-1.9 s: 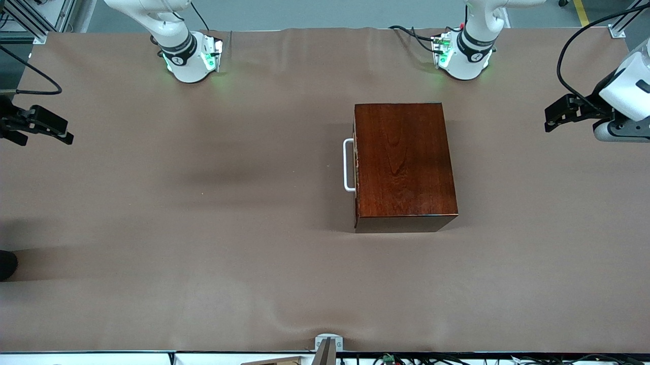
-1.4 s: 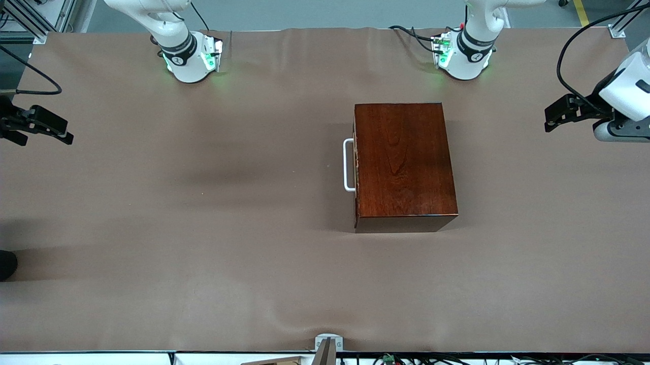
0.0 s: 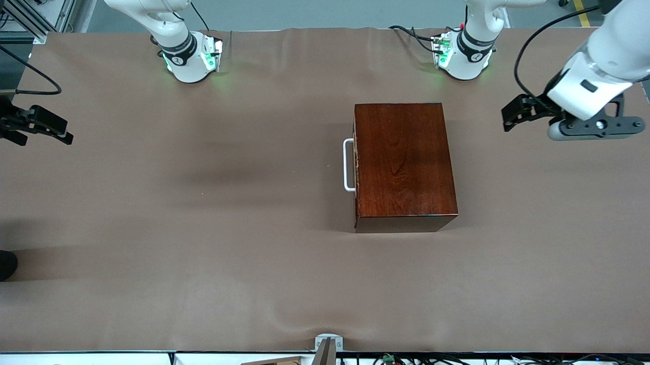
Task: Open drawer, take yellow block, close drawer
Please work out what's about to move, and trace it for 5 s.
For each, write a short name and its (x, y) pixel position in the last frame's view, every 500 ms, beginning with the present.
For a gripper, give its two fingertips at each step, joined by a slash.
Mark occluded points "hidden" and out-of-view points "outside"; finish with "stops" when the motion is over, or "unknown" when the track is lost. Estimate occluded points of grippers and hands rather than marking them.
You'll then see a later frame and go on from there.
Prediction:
robot's left gripper: (506, 128)/(548, 127) (461, 128)/(502, 127) (397, 127)/(436, 124) (351, 133)/(387, 130) (318, 144)/(352, 141) (308, 148)/(340, 145) (307, 156)/(338, 153) (306, 157)/(335, 155) (311, 162)/(340, 160) (318, 162)/(346, 159) (320, 163)/(347, 160)

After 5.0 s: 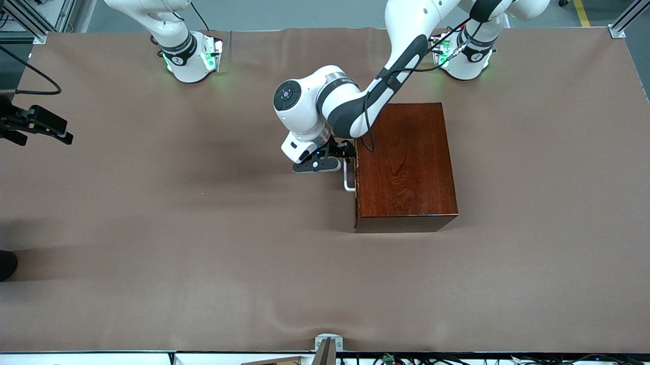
wooden drawer with white handle: (396, 165) (395, 165) (385, 166) (382, 166) (370, 167) (355, 167) (343, 167) (334, 167) stops
yellow block: hidden hidden hidden hidden hidden (345, 187) (335, 187) (324, 187) (319, 191) stops
robot's left gripper: (320, 163)/(347, 160) (318, 166)/(345, 162) (306, 169)/(334, 164) (301, 170)/(329, 166) (295, 170)/(323, 166) (279, 168)/(307, 167) (256, 162)/(285, 164) (252, 163)/(282, 165) (251, 166)/(282, 168) (279, 181)/(312, 178) (335, 211)/(368, 202)
robot's right gripper: (27, 141)/(70, 140) (27, 141)/(70, 140) (27, 141)/(70, 140) (27, 141)/(70, 140) (27, 141)/(70, 140) (27, 141)/(70, 140) (27, 141)/(70, 140) (27, 141)/(70, 140) (27, 141)/(70, 140) (27, 141)/(70, 140) (48, 147)/(89, 145)

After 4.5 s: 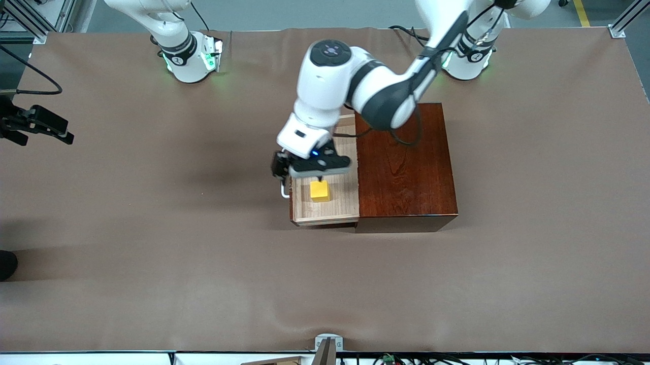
yellow block: (319, 191) (319, 191) (319, 191) (319, 191) (319, 191) (319, 191) (319, 191) (319, 191) (319, 190) (312, 182) (265, 174)
robot's left gripper: (282, 183)/(315, 179) (339, 212)/(372, 203) (410, 216)/(444, 209) (472, 211)/(507, 207) (507, 190)/(544, 191) (507, 178)/(545, 180) (528, 163)/(570, 164) (545, 142)/(588, 141) (548, 129)/(592, 129) stops
robot's right gripper: (28, 141)/(70, 140) (54, 149)/(94, 146) (139, 166)/(175, 173) (233, 152)/(257, 174) (290, 150)/(297, 180) (309, 163)/(309, 192) (316, 174)/(316, 202) (317, 179)/(317, 207) (320, 185)/(321, 202) (316, 176)/(316, 193) (266, 165)/(272, 184)

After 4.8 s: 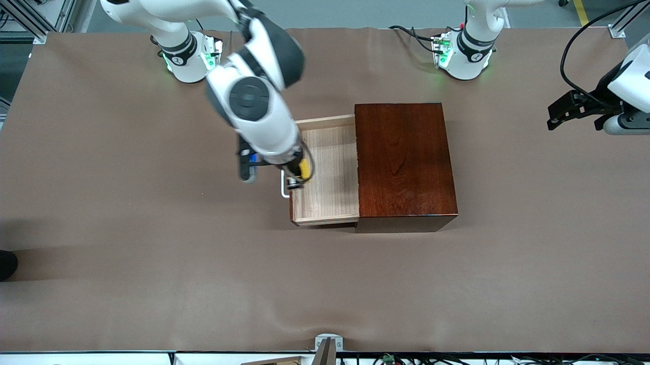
yellow block: (301, 169) (202, 181) (128, 194) (96, 198) (86, 196) (95, 190) stops
robot's left gripper: (551, 127)/(594, 127) (551, 128)/(594, 127) (549, 131)/(592, 130) (548, 133)/(591, 133) (545, 153)/(583, 150) (505, 170)/(538, 159) (483, 181)/(514, 165) (459, 179)/(487, 158) (430, 173)/(454, 147) (404, 166)/(424, 138) (363, 173)/(375, 142)
robot's right gripper: (297, 163)/(300, 182) (193, 175)/(205, 191) (109, 190)/(127, 200) (87, 196)/(103, 200) (75, 194)/(90, 196) (87, 188)/(101, 189) (86, 188)/(101, 188) (75, 190)/(101, 190) (43, 198)/(73, 196) (28, 184)/(62, 188) (42, 159)/(78, 167)

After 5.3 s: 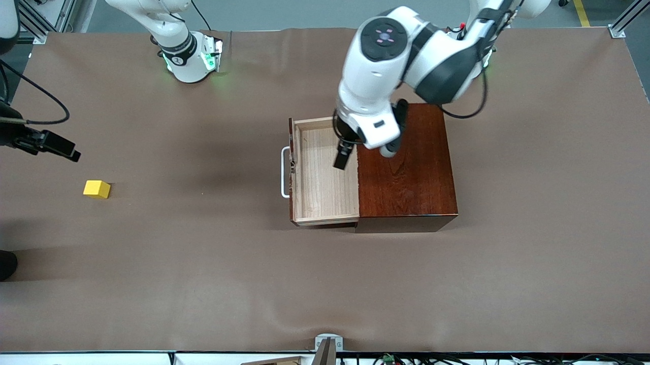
robot's left gripper: (339, 165)/(348, 134) (315, 153)/(321, 124) (299, 146)/(305, 118) (292, 155)/(294, 127) (285, 154)/(281, 126) (276, 168)/(274, 142) (273, 167)/(273, 142) (276, 174)/(276, 148) (279, 176)/(279, 151) (279, 177)/(280, 152) (284, 179)/(285, 154)
robot's right gripper: (39, 151)/(77, 158) (30, 143)/(69, 148) (29, 143)/(68, 149) stops

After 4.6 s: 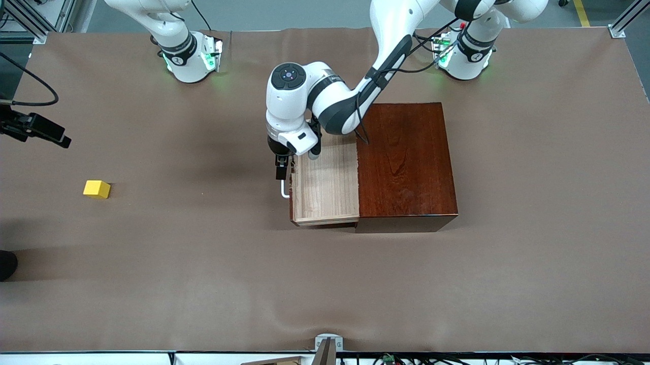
wooden drawer with white handle: (333, 170) (333, 169) (333, 168) (340, 167) (357, 166) (379, 166) (394, 164) stops
robot's left gripper: (280, 178)/(281, 153) (284, 179)/(285, 154) (286, 176)/(287, 151) (292, 175)/(293, 149) (314, 174)/(316, 148) (335, 171)/(336, 144) (352, 167)/(352, 139) (353, 164)/(353, 136) (352, 147)/(352, 119) (361, 142)/(362, 112) (393, 151)/(393, 118)

